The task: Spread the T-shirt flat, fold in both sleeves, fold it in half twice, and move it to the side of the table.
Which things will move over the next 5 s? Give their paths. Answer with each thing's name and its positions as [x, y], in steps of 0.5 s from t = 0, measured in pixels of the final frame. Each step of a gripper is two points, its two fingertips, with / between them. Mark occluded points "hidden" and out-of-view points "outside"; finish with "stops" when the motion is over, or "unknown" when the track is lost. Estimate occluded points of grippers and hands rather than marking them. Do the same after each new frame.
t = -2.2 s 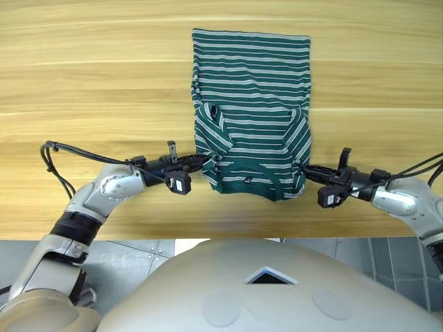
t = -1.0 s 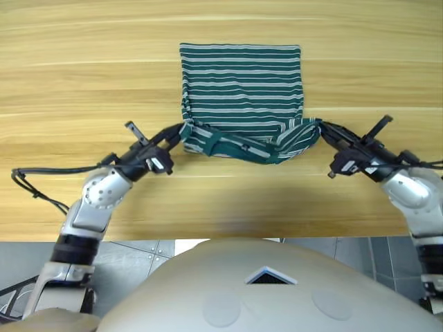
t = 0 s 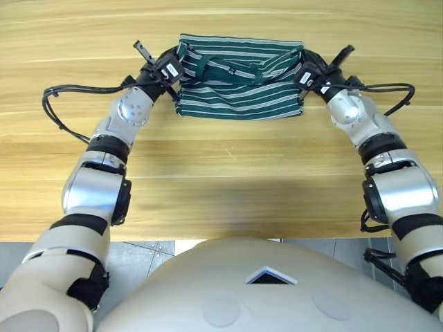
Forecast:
green striped T-shirt: [240, 77] [240, 76] [240, 76] [241, 76] [242, 75] [248, 90] [253, 114] [247, 108] [232, 108] [221, 120] [224, 119]
left gripper: [180, 46]/[183, 48] [162, 30]/[184, 47] [135, 39]/[162, 52] [107, 55]/[133, 59] [79, 71]/[105, 65] [96, 52]/[123, 50] [153, 40]/[175, 53] [222, 52]/[227, 78] [205, 75]/[212, 98] [152, 50]/[183, 69] [116, 24]/[150, 36]
right gripper: [302, 49]/[299, 53] [302, 35]/[286, 55] [272, 36]/[261, 61] [234, 40]/[232, 68] [196, 44]/[203, 75] [240, 88]/[246, 111] [315, 94]/[299, 122] [334, 53]/[305, 84] [310, 58]/[288, 89] [284, 82]/[268, 112] [252, 124]/[245, 148]

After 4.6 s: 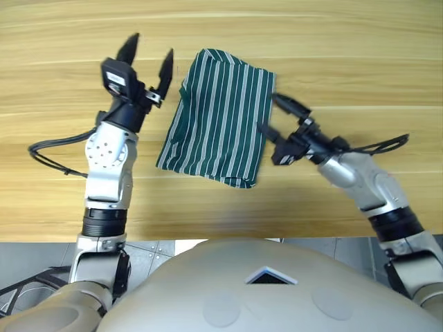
green striped T-shirt: [221, 120] [225, 119] [252, 124] [246, 122] [236, 126] [236, 128] [238, 128] [241, 129] [246, 132] stops
left gripper: [138, 33]/[172, 48] [110, 21]/[145, 33] [147, 39]/[176, 56] [163, 43]/[190, 60] [148, 62]/[173, 85] [162, 93]/[178, 116] [186, 125]/[189, 148] [207, 157]/[201, 178] [214, 177]/[210, 192] [222, 185]/[218, 199] [219, 169]/[213, 185]
right gripper: [272, 94]/[258, 123] [247, 131]/[242, 154] [266, 115]/[258, 143] [244, 130]/[241, 153] [286, 98]/[268, 131] [299, 102]/[281, 135] [299, 119]/[287, 148] [301, 135]/[294, 160] [300, 147]/[296, 175] [296, 147]/[294, 176] [295, 147]/[293, 175]

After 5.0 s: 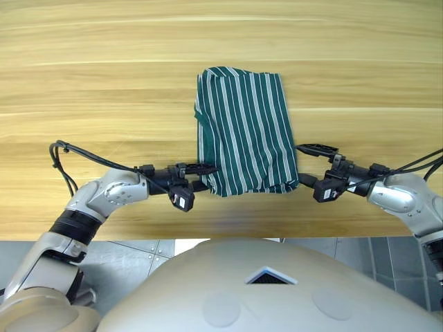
green striped T-shirt: [246, 132] [245, 130] [244, 129] [243, 127] [241, 124] [239, 122] [239, 116] [239, 110] [237, 103] [232, 100] [232, 100]
left gripper: [219, 169]/[213, 185] [219, 168]/[214, 181] [218, 168]/[214, 178] [216, 167]/[214, 175] [210, 165]/[210, 172] [206, 160]/[206, 167] [204, 135]/[205, 141] [203, 110]/[205, 116] [196, 85]/[201, 93] [172, 39]/[193, 60] [136, 21]/[169, 39]
right gripper: [295, 147]/[293, 175] [287, 155]/[288, 180] [279, 162]/[283, 185] [276, 168]/[280, 186] [287, 167]/[289, 173] [286, 159]/[286, 165] [290, 131]/[289, 136] [294, 102]/[291, 108] [297, 74]/[290, 84] [237, 66]/[230, 90] [245, 40]/[235, 65]

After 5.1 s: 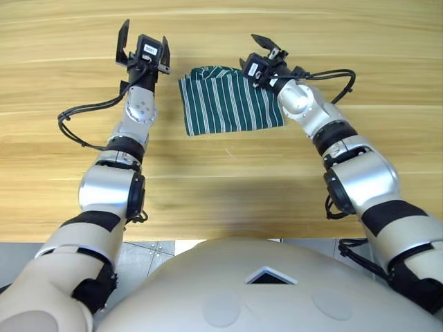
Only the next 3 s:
green striped T-shirt: [232, 100] [232, 100] [232, 100] [268, 90] [340, 82] [386, 98] [414, 107]
left gripper: [129, 19]/[164, 35] [89, 33]/[127, 35] [65, 42]/[103, 36] [68, 45]/[105, 38] [91, 49]/[128, 44] [145, 57]/[179, 57] [176, 61]/[210, 65]
right gripper: [251, 34]/[239, 58] [298, 13]/[270, 22] [272, 36]/[246, 50] [293, 62]/[272, 73] [349, 58]/[323, 63] [319, 61]/[294, 65] [301, 62]/[277, 66]

